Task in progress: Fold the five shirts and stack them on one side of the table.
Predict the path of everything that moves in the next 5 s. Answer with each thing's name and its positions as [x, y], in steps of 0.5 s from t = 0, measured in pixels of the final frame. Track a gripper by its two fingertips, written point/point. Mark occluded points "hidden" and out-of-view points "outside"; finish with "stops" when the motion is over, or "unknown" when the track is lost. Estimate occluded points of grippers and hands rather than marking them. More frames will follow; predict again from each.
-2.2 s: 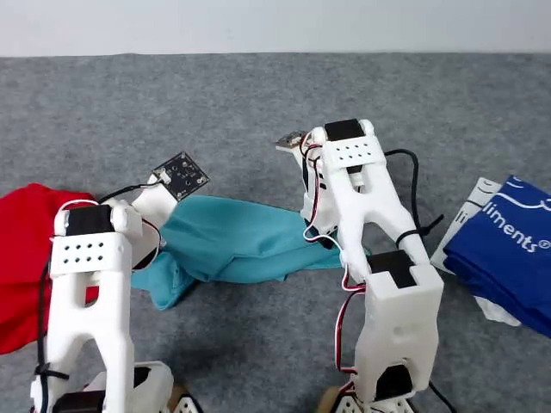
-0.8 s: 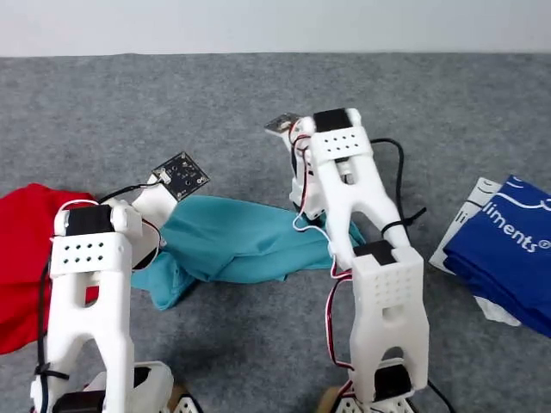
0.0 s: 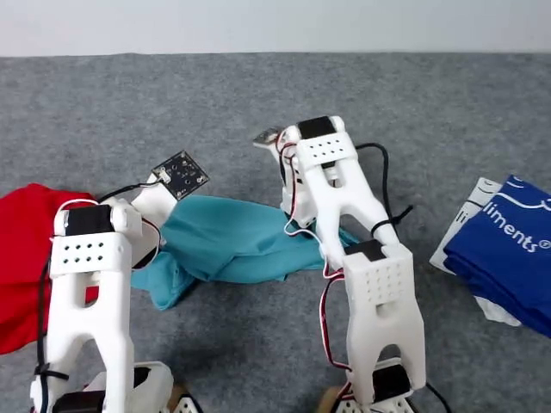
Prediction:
teal shirt: [238, 245] [238, 245] [238, 245] [238, 245] [239, 244] [240, 221] [239, 198] [235, 181] [231, 163] [224, 139] [238, 223]
left gripper: [152, 256]/[155, 253] [152, 256]/[155, 253] [152, 256]/[155, 253] [152, 256]/[155, 253] [152, 256]/[155, 253] [134, 190]/[138, 187] [115, 140]/[119, 137] [97, 111]/[102, 108] [79, 83]/[84, 80] [2, 36]/[9, 33] [2, 108]/[9, 106]
right gripper: [306, 230]/[319, 223] [330, 232]/[337, 228] [321, 228]/[332, 222] [319, 236]/[327, 231] [325, 228]/[330, 224] [351, 178]/[356, 174] [369, 141]/[375, 137] [380, 118]/[385, 114] [390, 94]/[395, 91] [412, 96]/[418, 93] [442, 159]/[448, 156]

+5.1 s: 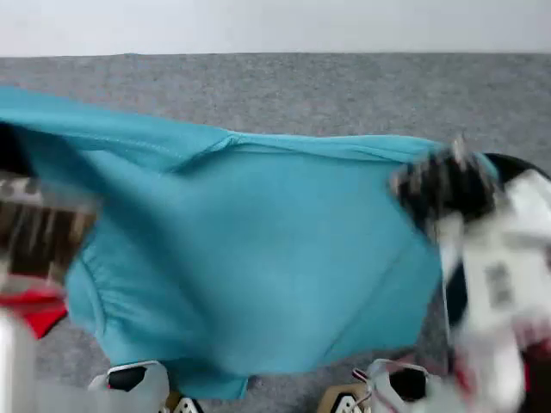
teal shirt: [241, 239] [257, 256] [263, 213] [274, 222] [275, 224] [275, 224] [275, 224] [275, 224] [275, 224] [275, 225] [275, 233]
left gripper: [2, 122]/[9, 120] [145, 152]/[149, 150] [151, 92]/[155, 89] [136, 89]/[125, 77] [199, 118]/[186, 103] [210, 136]/[196, 122] [213, 138]/[199, 125] [213, 134]/[200, 122] [219, 143]/[214, 138] [219, 132]/[215, 129] [215, 146]/[212, 143]
right gripper: [448, 172]/[454, 169] [395, 162]/[400, 159] [384, 116]/[389, 114] [383, 106]/[388, 103] [383, 118]/[388, 115] [383, 123]/[388, 121] [382, 127]/[387, 125] [381, 129]/[386, 127] [380, 130]/[385, 127] [379, 131]/[384, 129] [379, 142]/[385, 139]

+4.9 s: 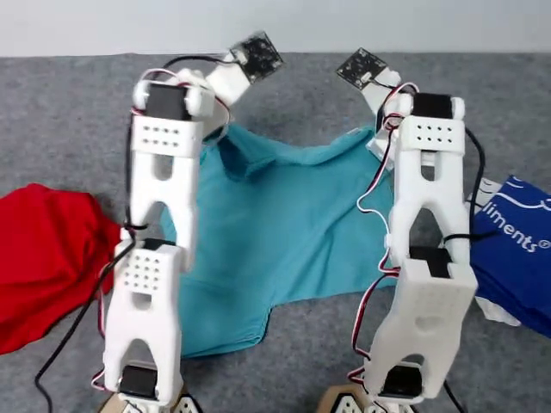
teal shirt: [275, 231] [274, 241] [271, 253] [267, 261] [265, 262] stops
left gripper: [219, 134]/[215, 131] [201, 195]/[198, 192] [185, 259]/[182, 255] [184, 294]/[180, 291] [184, 300]/[178, 294] [186, 295]/[166, 280] [192, 245]/[172, 232] [195, 215]/[176, 204] [190, 216]/[178, 208] [186, 216]/[180, 211] [184, 216]/[181, 213]
right gripper: [378, 138]/[383, 135] [385, 160]/[390, 157] [390, 190]/[396, 187] [392, 243]/[397, 240] [399, 255]/[406, 251] [406, 254]/[422, 243] [397, 239]/[417, 231] [388, 232]/[408, 226] [379, 235]/[396, 230] [370, 239]/[384, 235] [373, 225]/[388, 220]

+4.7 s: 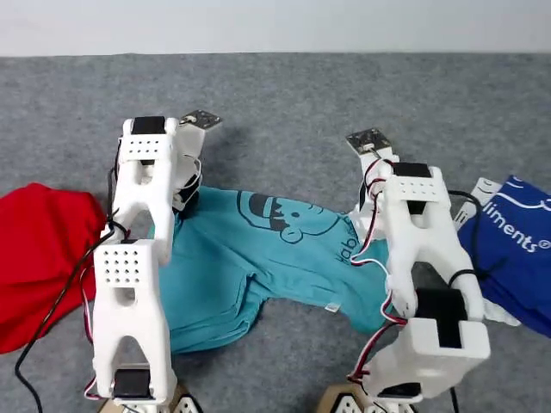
right gripper: [367, 240]/[379, 237] [375, 222]/[391, 217] [370, 231]/[384, 227] [368, 225]/[374, 223] [371, 194]/[379, 191] [371, 205]/[385, 201] [371, 224]/[382, 221] [371, 226]/[379, 222] [372, 192]/[385, 189] [354, 212]/[369, 208] [358, 217]/[367, 214]

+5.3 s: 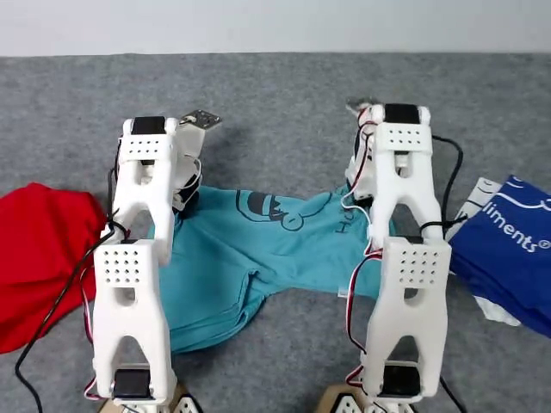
teal shirt: [262, 255] [261, 248] [261, 248] [262, 243] [262, 239] [261, 238] [261, 238] [261, 237] stops
left gripper: [184, 216]/[181, 213] [184, 216]/[181, 213] [184, 216]/[181, 213] [184, 204]/[181, 201] [186, 201]/[181, 197] [191, 203]/[186, 200] [191, 201]/[187, 198] [173, 195]/[169, 192] [191, 186]/[186, 183] [189, 198]/[184, 195] [188, 193]/[184, 191]
right gripper: [362, 205]/[368, 202] [362, 176]/[368, 174] [362, 183]/[368, 181] [374, 186]/[379, 184] [392, 213]/[397, 211] [383, 228]/[389, 227] [364, 225]/[369, 224] [368, 219]/[373, 217] [367, 193]/[372, 190] [366, 181]/[372, 178] [382, 174]/[387, 173]

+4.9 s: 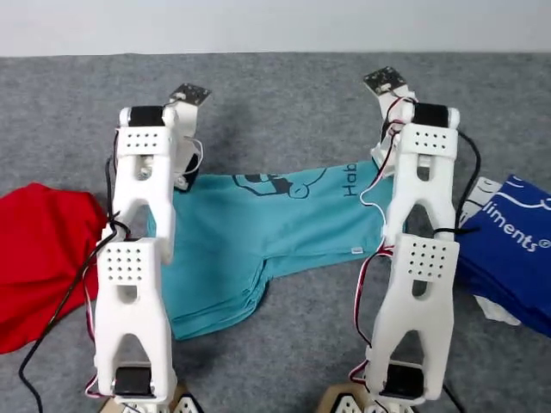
teal shirt: [263, 234] [263, 234] [263, 234] [263, 234] [263, 234] [263, 234] [263, 234] [262, 237] [263, 232] [267, 227] [271, 222]
left gripper: [185, 192]/[181, 189] [200, 200]/[196, 197] [181, 217]/[177, 214] [83, 240]/[79, 237] outside outside outside outside outside outside outside
right gripper: [382, 174]/[387, 172] [380, 176]/[385, 175] [375, 206]/[380, 203] [316, 227]/[321, 224] [254, 271]/[254, 262] [219, 318]/[216, 302] [208, 330]/[206, 313] [199, 325]/[198, 319] [192, 299]/[190, 293] [197, 259]/[197, 253] [201, 218]/[203, 213]

